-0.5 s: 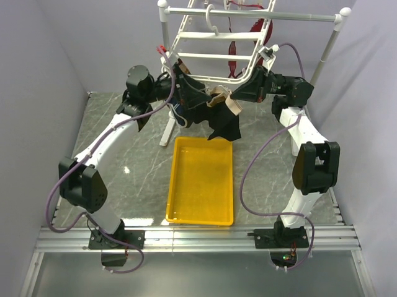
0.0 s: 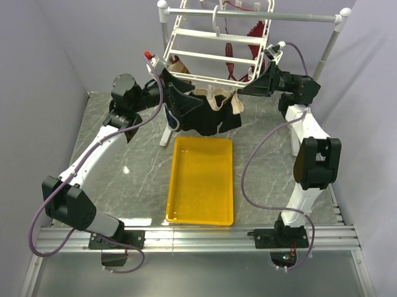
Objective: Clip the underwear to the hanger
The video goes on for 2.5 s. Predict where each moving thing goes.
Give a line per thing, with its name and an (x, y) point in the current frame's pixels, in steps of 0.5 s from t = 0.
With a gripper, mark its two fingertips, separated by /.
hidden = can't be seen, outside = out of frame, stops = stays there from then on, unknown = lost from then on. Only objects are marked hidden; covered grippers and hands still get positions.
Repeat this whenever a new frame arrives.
black underwear with beige waistband: (215, 112) (226, 110) (232, 108) stops
navy underwear with white trim: (177, 113) (187, 113) (192, 112) stops
red garment: (247, 47) (242, 44) (239, 43) stops
brown patterned garment: (176, 82) (176, 87) (173, 91) stops
robot's left gripper: (194, 87)/(202, 101) (193, 88)/(202, 101) (186, 88)/(197, 99) (157, 88)/(173, 94) (138, 120)/(158, 122) (133, 131)/(153, 133)
robot's right gripper: (241, 90)/(237, 91) (246, 88)/(241, 91) (250, 85)/(255, 91) (261, 106)/(275, 108) (261, 134)/(279, 132) (256, 147)/(275, 144)

